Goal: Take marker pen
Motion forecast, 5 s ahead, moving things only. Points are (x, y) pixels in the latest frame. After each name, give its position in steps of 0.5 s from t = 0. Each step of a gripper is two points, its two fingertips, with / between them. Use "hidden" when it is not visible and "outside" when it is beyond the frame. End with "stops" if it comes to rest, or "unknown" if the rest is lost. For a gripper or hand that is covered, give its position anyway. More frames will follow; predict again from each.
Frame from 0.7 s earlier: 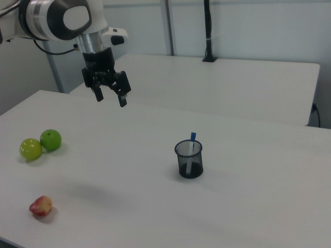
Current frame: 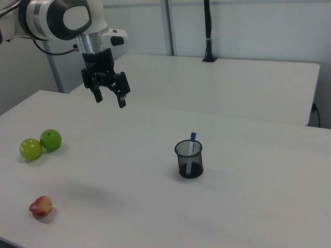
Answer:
blue and white marker pen: (191, 153) (191, 153) (191, 153) (191, 153) (191, 153) (191, 153) (191, 153) (191, 153) (189, 153) (188, 145) (186, 120)
gripper: (123, 106)/(102, 101) (131, 108)/(109, 104) (157, 118)/(133, 113) (178, 109)/(154, 105) (191, 118)/(168, 115) (201, 133)/(180, 129) (203, 138)/(186, 135) (197, 138)/(188, 136) (195, 138)/(191, 137) (196, 133)/(192, 133) (192, 103)/(188, 103)

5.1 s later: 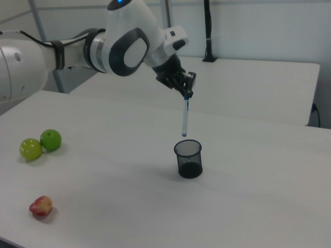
blue and white marker pen: (186, 114) (155, 120) (128, 128) (110, 142) (105, 153) (109, 162) (109, 165) (109, 167) stops
gripper: (191, 95)/(187, 95) (176, 95)/(172, 94) (134, 112)/(130, 111) (114, 128)/(110, 127) (115, 142)/(111, 141) (119, 149)/(115, 149) (123, 149)/(111, 147) (127, 148)/(107, 144) (128, 145)/(108, 142) (124, 122)/(104, 120) (115, 107)/(95, 105)

